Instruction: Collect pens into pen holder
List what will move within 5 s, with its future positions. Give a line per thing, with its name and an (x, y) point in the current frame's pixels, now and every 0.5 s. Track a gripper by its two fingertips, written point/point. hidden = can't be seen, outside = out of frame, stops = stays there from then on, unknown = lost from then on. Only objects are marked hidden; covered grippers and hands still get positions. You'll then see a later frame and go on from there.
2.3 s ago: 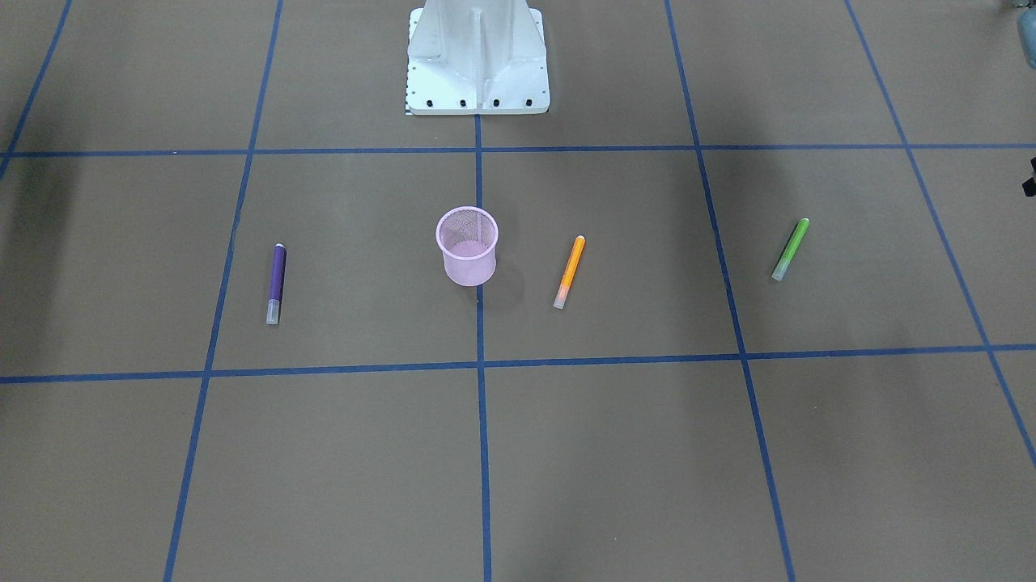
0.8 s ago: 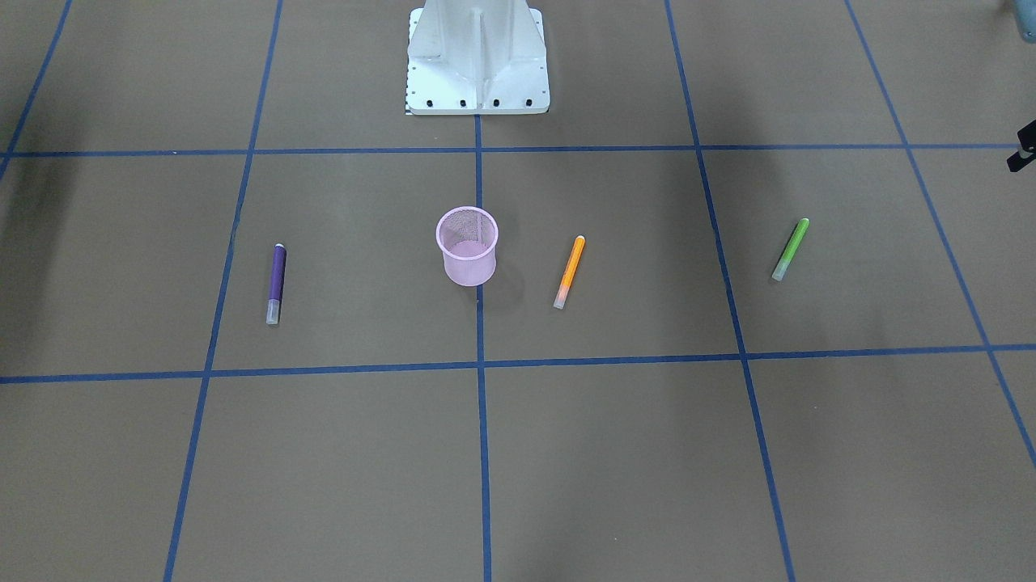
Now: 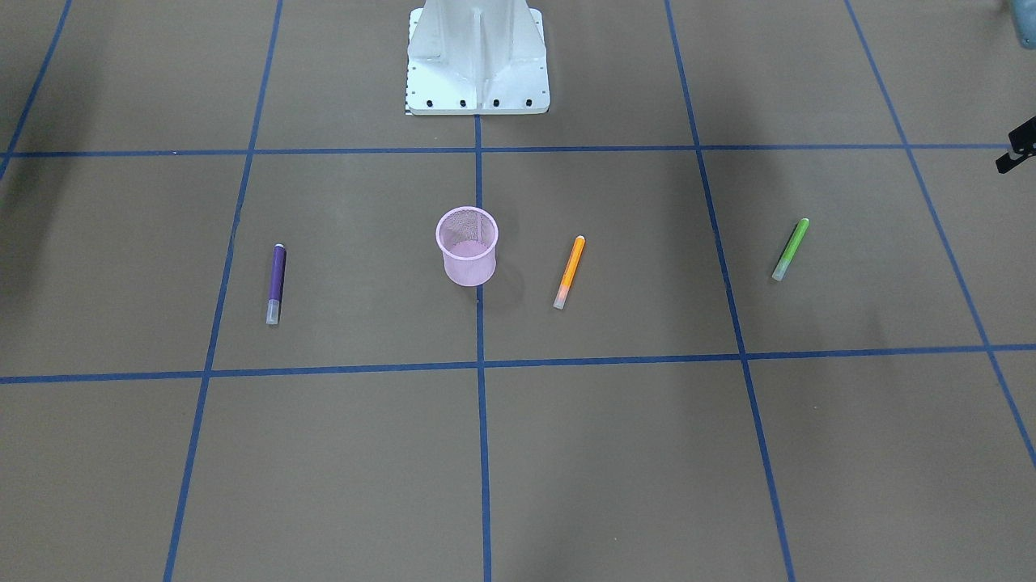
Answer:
robot's left gripper: outside/(1002, 169) outside/(996, 170) outside/(995, 170) outside/(994, 170) outside/(994, 170) outside/(994, 170) outside/(994, 170) outside/(992, 169) outside/(989, 168) (1025, 192)/(970, 173) (941, 219)/(887, 195)

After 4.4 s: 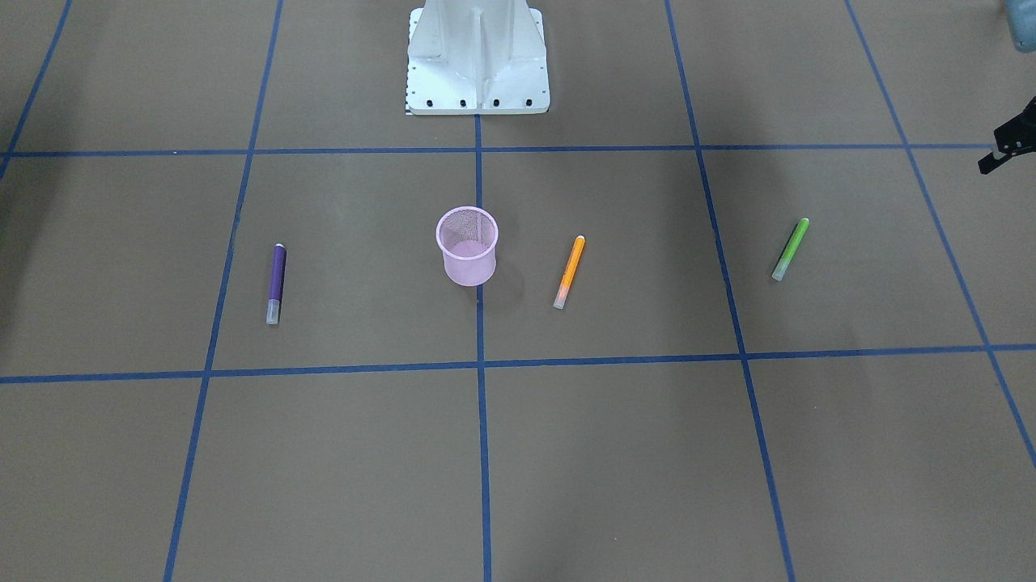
yellow pen: hidden hidden (235, 262) (297, 253) (381, 242) (449, 234) (455, 238) (460, 243) stops
robot's left gripper: outside/(982, 171) (959, 212)/(905, 189) (911, 236)/(855, 212) (901, 251)/(844, 223) (894, 256)/(838, 227) (884, 258)/(829, 230) (853, 263)/(800, 236) (817, 259)/(773, 228) (815, 269)/(774, 241) (808, 274)/(775, 252) (803, 272)/(780, 256)
robot's right gripper: outside outside (152, 284)/(139, 285) (379, 262)/(368, 263) (435, 245)/(424, 247) (448, 240)/(435, 241) (469, 222)/(416, 230) (441, 201)/(382, 213) (408, 216)/(350, 226) (392, 222)/(336, 233) (389, 223)/(333, 234)

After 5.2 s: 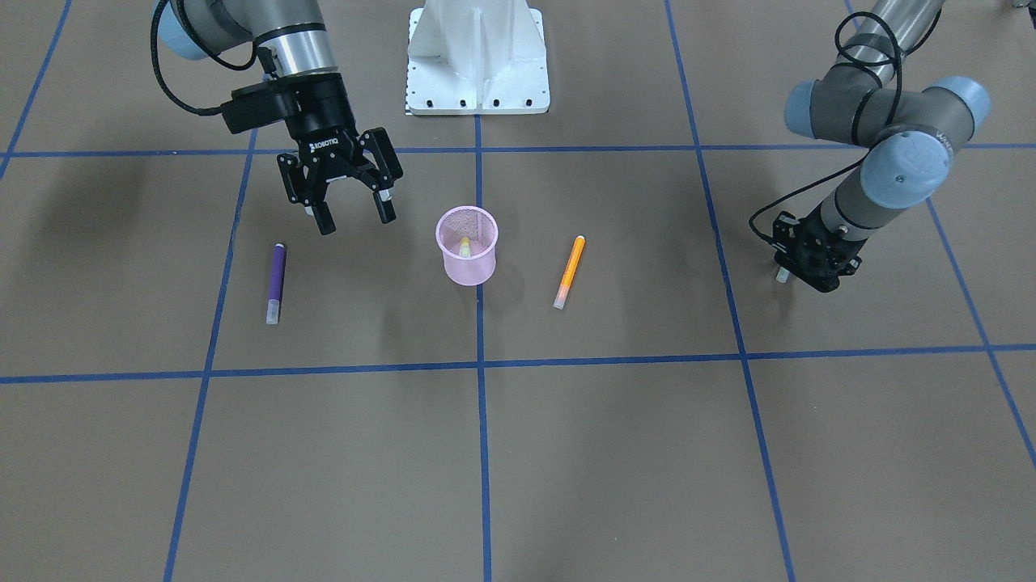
green pen: (793, 251) (785, 247) (741, 242) (620, 236) (521, 231) (473, 229) (452, 225) (447, 227) (456, 233) stops
robot's left gripper: (802, 271)/(781, 258) (796, 268)/(787, 261) (755, 263)/(746, 257) (635, 256)/(626, 249) (512, 243)/(503, 235) (465, 231)/(456, 225) (442, 220)/(433, 214) (435, 234)/(427, 227) (451, 238)/(431, 223) (502, 237)/(453, 205) (613, 259)/(558, 233)
robot's right gripper: (389, 224)/(333, 235) (386, 226)/(330, 236) (333, 249)/(277, 256) (207, 279)/(143, 285) (152, 290)/(87, 296) (147, 295)/(82, 300) (146, 298)/(82, 302) (145, 299)/(81, 303) (147, 300)/(84, 303) (155, 298)/(93, 300) (217, 286)/(160, 288)

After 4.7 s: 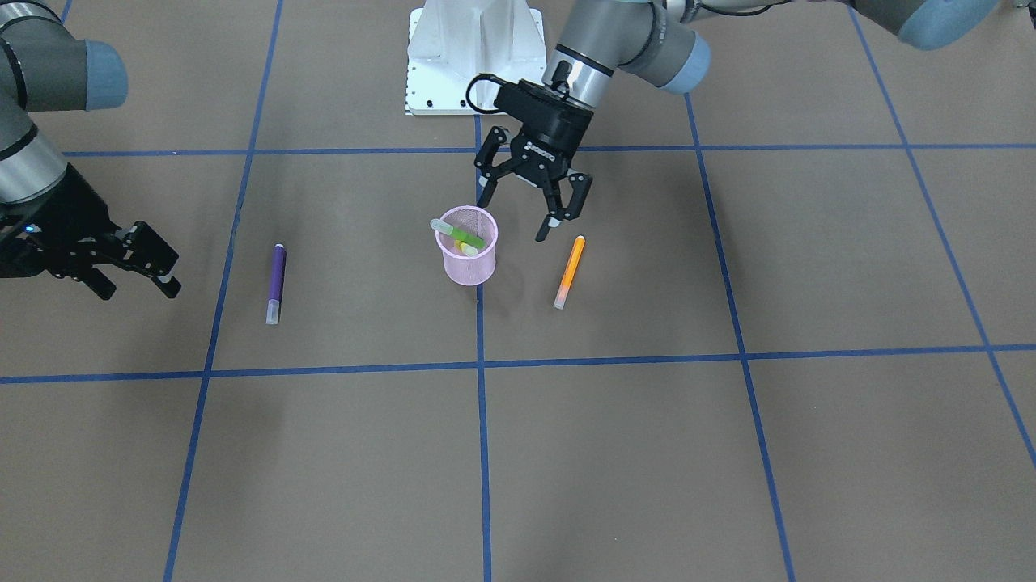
purple pen: (275, 283) (275, 283) (275, 283) (275, 283) (275, 283) (276, 283) (277, 282) (279, 280) (290, 274) (332, 255) (391, 234)
robot's left gripper: (538, 241)/(487, 210) (638, 267)/(582, 242) (678, 279)/(622, 258) stops
robot's right gripper: (176, 294)/(115, 296) (245, 280)/(191, 284) (302, 272)/(254, 275) (296, 283)/(254, 288) (294, 294)/(261, 298) (292, 296)/(264, 300) (291, 297)/(264, 300) (285, 296)/(270, 298) (295, 286)/(285, 287) (345, 263)/(333, 263) (411, 237)/(400, 237)

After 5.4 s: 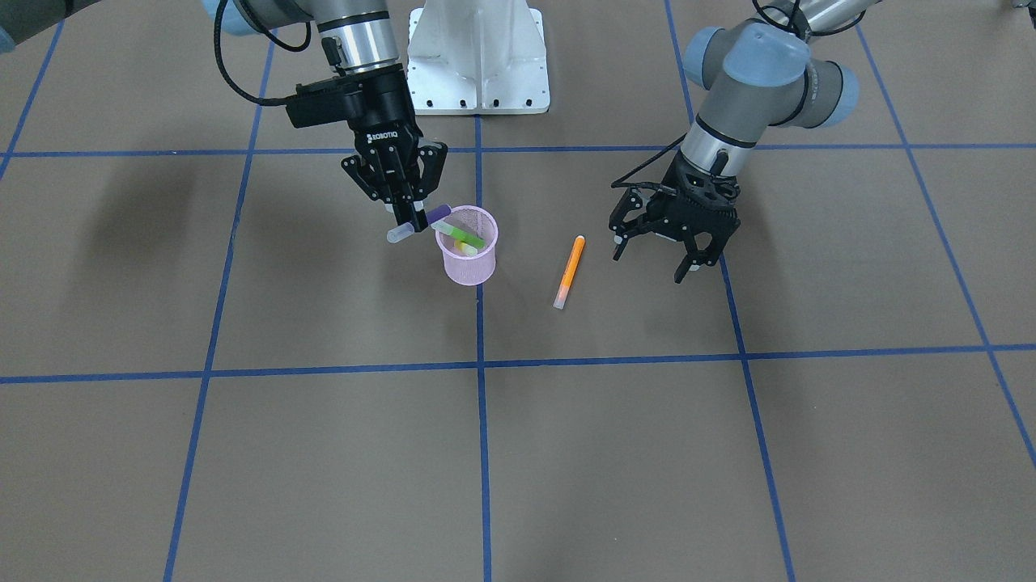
purple pen: (419, 223) (434, 227) (448, 230) (456, 232) stops
robot's left gripper: (674, 280)/(618, 259) (673, 280)/(617, 259) (673, 280)/(617, 259) (672, 280)/(616, 259) (655, 289)/(599, 269) (620, 292)/(563, 272) (616, 298)/(564, 276) (603, 293)/(553, 272) (592, 293)/(546, 276) (589, 293)/(550, 279) (582, 290)/(556, 281)
robot's right gripper: (422, 230)/(411, 231) (437, 227)/(426, 228) (452, 239)/(441, 240) (457, 237)/(445, 237) (474, 228)/(424, 231) (429, 240)/(368, 244) (339, 247)/(280, 248) (294, 253)/(235, 255) (271, 267)/(210, 270) stops

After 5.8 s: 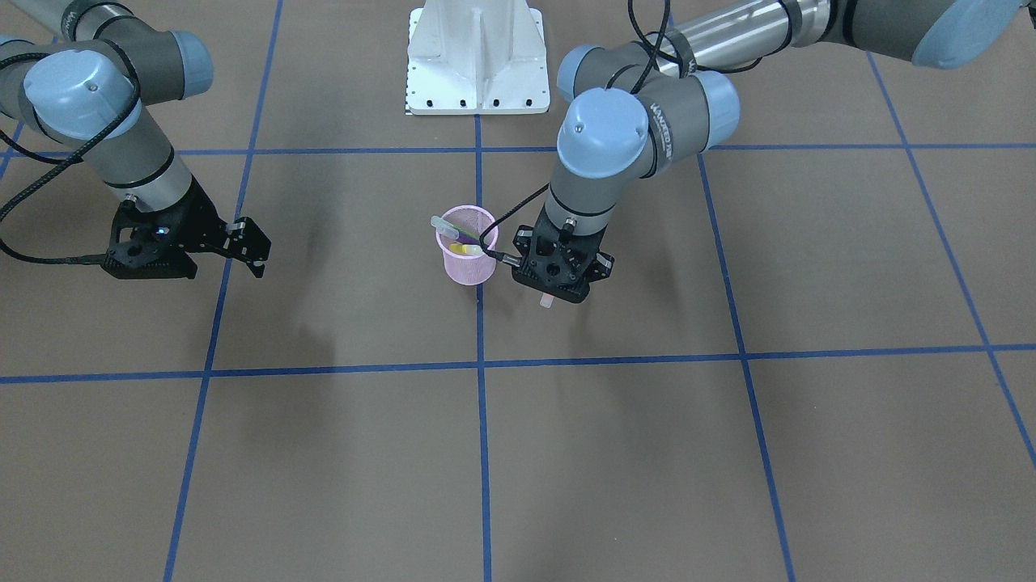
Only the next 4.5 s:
orange pen: (557, 268) (520, 251) (483, 233) (462, 231) stops
robot's left gripper: (558, 284)/(548, 280) (515, 262)/(504, 258) (477, 242)/(466, 239) (463, 233)/(453, 228) (462, 234)/(448, 228) (485, 235)/(425, 211) (562, 273)/(495, 252) (830, 321)/(759, 301) (1031, 281)/(963, 273) outside/(1024, 243)
robot's right gripper: (260, 274)/(198, 276) (257, 276)/(194, 278) (256, 277)/(194, 278) (255, 277)/(193, 278) (255, 277)/(193, 278) (254, 276)/(191, 278) (207, 295)/(140, 296) (45, 327)/outside outside outside

